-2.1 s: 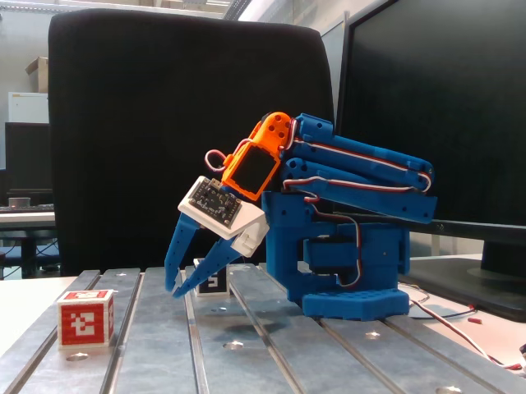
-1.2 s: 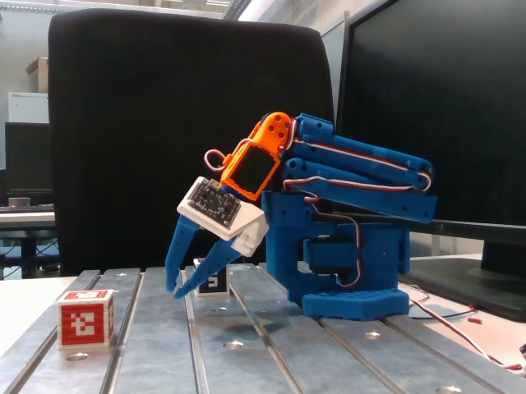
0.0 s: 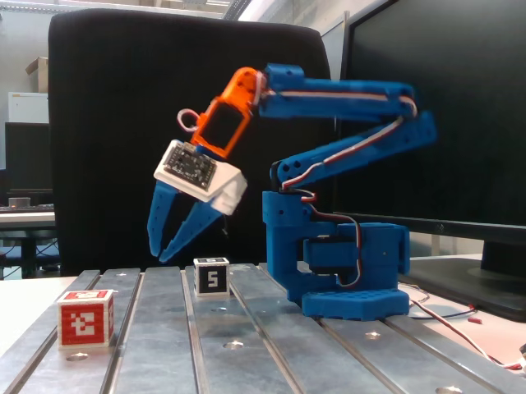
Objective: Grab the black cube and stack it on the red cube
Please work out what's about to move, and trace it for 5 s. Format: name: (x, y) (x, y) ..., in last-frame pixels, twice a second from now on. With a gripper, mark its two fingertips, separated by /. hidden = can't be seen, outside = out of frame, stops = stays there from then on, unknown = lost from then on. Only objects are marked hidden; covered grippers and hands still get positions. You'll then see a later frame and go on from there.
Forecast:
gripper: (156, 259)/(156, 258) (169, 239)/(169, 239) (198, 236)/(198, 236) (219, 238)/(219, 238) (226, 239)/(226, 239) (229, 247)/(211, 249) (227, 248)/(195, 252) (229, 263)/(196, 266) (233, 280)/(201, 284) (231, 280)/(198, 284) (231, 280)/(207, 283)

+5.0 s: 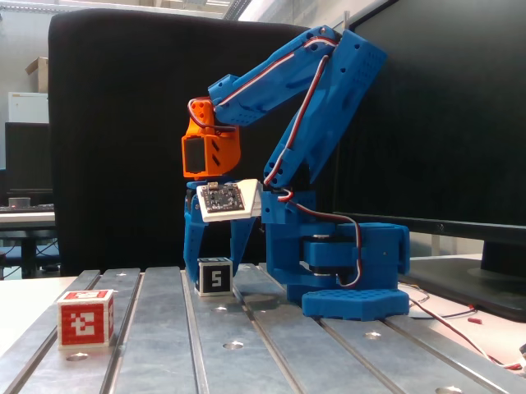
black cube with white markings: (214, 277) (215, 276) (194, 257) (173, 239) (149, 233) (133, 241) (121, 254) (115, 253) (95, 256) (89, 260) (89, 265)
gripper: (231, 280)/(207, 283) (232, 280)/(208, 283) (219, 260)/(196, 262) (192, 234)/(167, 235) (163, 239)/(140, 239) (157, 245)/(137, 246) (142, 260)/(130, 265) (125, 254)/(116, 258) (105, 258)/(99, 262) (105, 264)/(98, 269) (102, 270)/(95, 275)

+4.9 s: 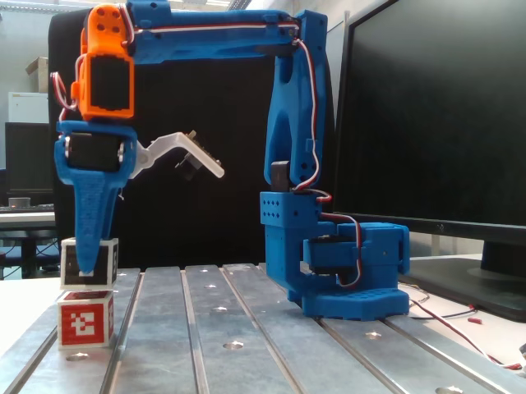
black cube with white markings: (89, 263) (89, 269) (90, 272) (80, 266) (76, 256) (80, 264) (84, 271) stops
gripper: (103, 266)/(95, 271) (102, 272)/(95, 278) (102, 274)/(95, 280) (94, 270)/(87, 275) (89, 260)/(81, 264) (93, 266)/(85, 270) (97, 272)/(89, 277) (101, 280)/(93, 286) (103, 281)/(93, 290) (93, 252)/(74, 263) (82, 202)/(63, 202)

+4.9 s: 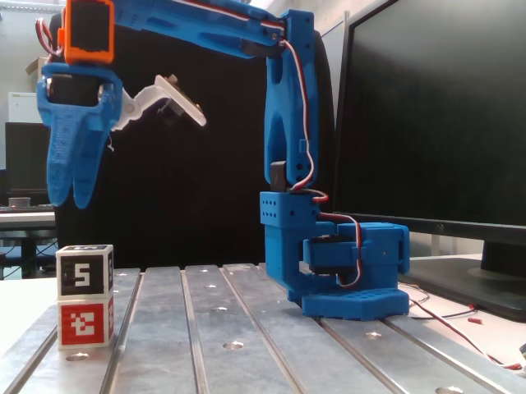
gripper: (83, 210)/(62, 212) (75, 195)/(73, 195) (63, 210)/(62, 210) (76, 230)/(75, 230) (106, 246)/(105, 246) (124, 248)/(123, 248) (134, 257)/(134, 257) (134, 259)/(134, 259) (149, 279)/(149, 279) (158, 286)/(158, 286) (178, 297)/(177, 297)

